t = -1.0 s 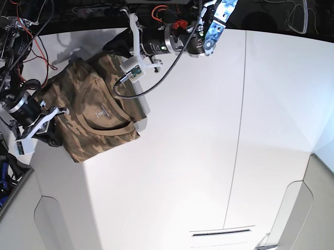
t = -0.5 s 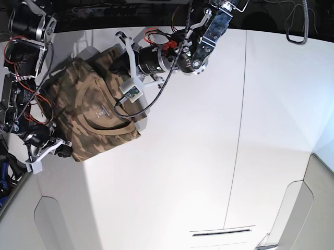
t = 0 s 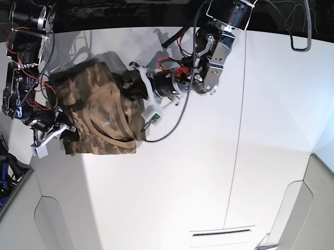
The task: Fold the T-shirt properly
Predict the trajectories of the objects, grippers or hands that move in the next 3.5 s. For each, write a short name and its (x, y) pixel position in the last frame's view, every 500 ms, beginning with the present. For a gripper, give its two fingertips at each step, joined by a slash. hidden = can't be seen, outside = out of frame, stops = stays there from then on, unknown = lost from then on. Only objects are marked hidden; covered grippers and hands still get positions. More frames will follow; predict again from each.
camouflage T-shirt: (98, 110) (125, 110) (126, 110) (129, 110) (136, 107) (146, 103) stops
robot's left gripper: (130, 93)/(130, 93) (173, 127)/(173, 126) (168, 106)/(168, 106) (163, 85)/(163, 84) (163, 114)/(163, 114) (180, 128)/(179, 128) (203, 107)/(203, 107) (233, 21)/(233, 20)
robot's right gripper: (77, 139)/(77, 139) (83, 119)/(82, 119) (67, 130)/(67, 130) (86, 130)/(86, 130) (104, 109)/(104, 109) (127, 87)/(127, 87) (96, 83)/(96, 83) (81, 31)/(81, 31)

